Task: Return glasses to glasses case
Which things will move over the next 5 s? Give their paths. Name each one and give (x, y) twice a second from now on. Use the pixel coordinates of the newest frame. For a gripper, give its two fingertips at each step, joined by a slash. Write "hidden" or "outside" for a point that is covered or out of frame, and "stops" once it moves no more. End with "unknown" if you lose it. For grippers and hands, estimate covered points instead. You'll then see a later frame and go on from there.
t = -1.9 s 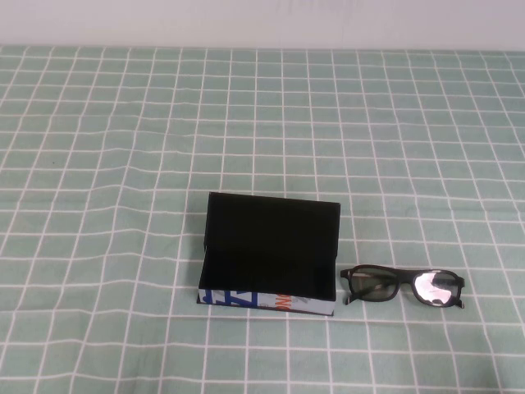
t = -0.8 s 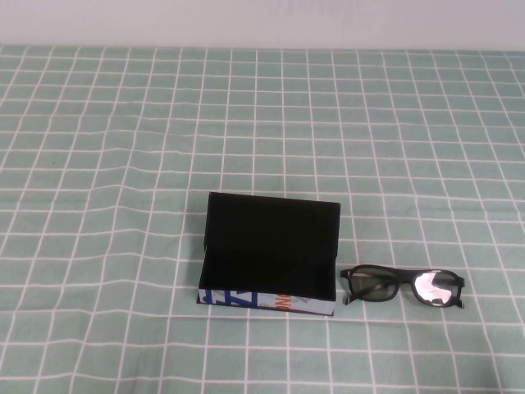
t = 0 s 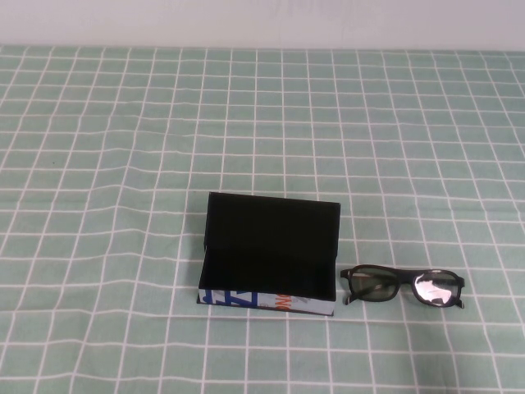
black glasses: (404, 286) (404, 286) (404, 286) (404, 286) (404, 286) (404, 286) (404, 286) (404, 286) (406, 286) (406, 266) (358, 214)
robot's left gripper: outside outside outside outside outside (80, 197)/(80, 197) (100, 205)/(100, 205) (102, 216)/(102, 216) (102, 217)/(102, 217) stops
robot's right gripper: outside outside outside outside outside (481, 210)/(481, 210) (424, 267)/(433, 256) (410, 285)/(419, 264) (407, 296)/(415, 276) (409, 277)/(410, 275) (361, 218)/(361, 216)

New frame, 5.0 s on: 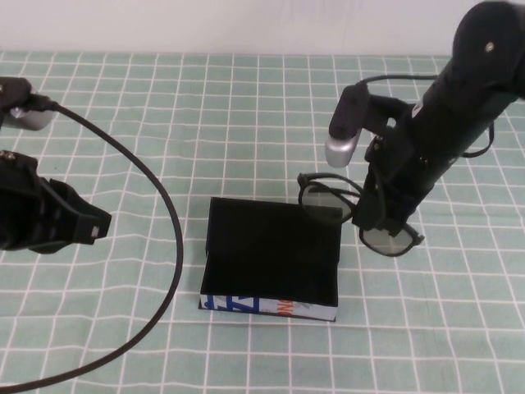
black glasses: (358, 214) (350, 218) (304, 273) (275, 276) (283, 274) (284, 277) (277, 280) (272, 283) (272, 283) (271, 285) (270, 291)
robot's left gripper: (103, 221)/(103, 221) (103, 223)/(103, 223) (103, 226)/(103, 226) (104, 233)/(104, 233) (104, 235)/(104, 235) (104, 235)/(104, 235) (104, 235)/(104, 235) (104, 234)/(104, 234) (152, 249)/(152, 249) (237, 335)/(237, 335) (240, 315)/(240, 315)
robot's right gripper: (361, 218)/(361, 216) (352, 205)/(353, 203) (303, 293)/(304, 291) (272, 270)/(273, 268) (289, 272)/(290, 270) (279, 276)/(281, 273) (287, 281)/(292, 269) (279, 262)/(281, 258) (299, 159)/(299, 159) (292, 175)/(292, 174) (289, 200)/(289, 200)

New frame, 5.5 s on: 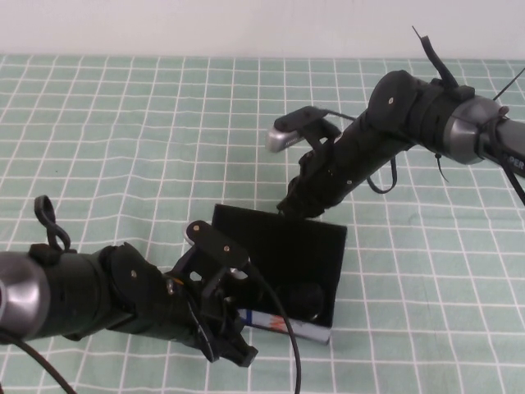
black glasses case: (274, 273) (272, 280) (270, 287) (268, 291) (267, 287) (267, 283) (269, 276) (270, 272) stops
robot's left gripper: (238, 322)/(238, 322) (250, 316)/(250, 316) (251, 317)/(251, 317) (253, 322)/(253, 322) (254, 261)/(254, 261) (164, 207)/(164, 207) (163, 219)/(163, 219) (116, 220)/(116, 220) (12, 128)/(12, 128) (14, 128)/(14, 128) (16, 131)/(16, 131)
robot's right gripper: (285, 214)/(285, 214) (270, 235)/(270, 235) (256, 260)/(256, 260) (267, 283)/(267, 283) (288, 254)/(288, 254) (314, 345)/(314, 345) (340, 301)/(340, 301) outside outside outside outside

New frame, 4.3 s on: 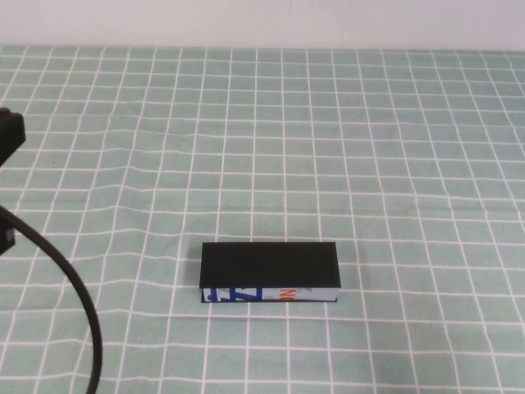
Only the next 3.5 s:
robot's left gripper: (14, 128)/(14, 128) (15, 130)/(15, 130) (16, 131)/(16, 131) outside outside stops

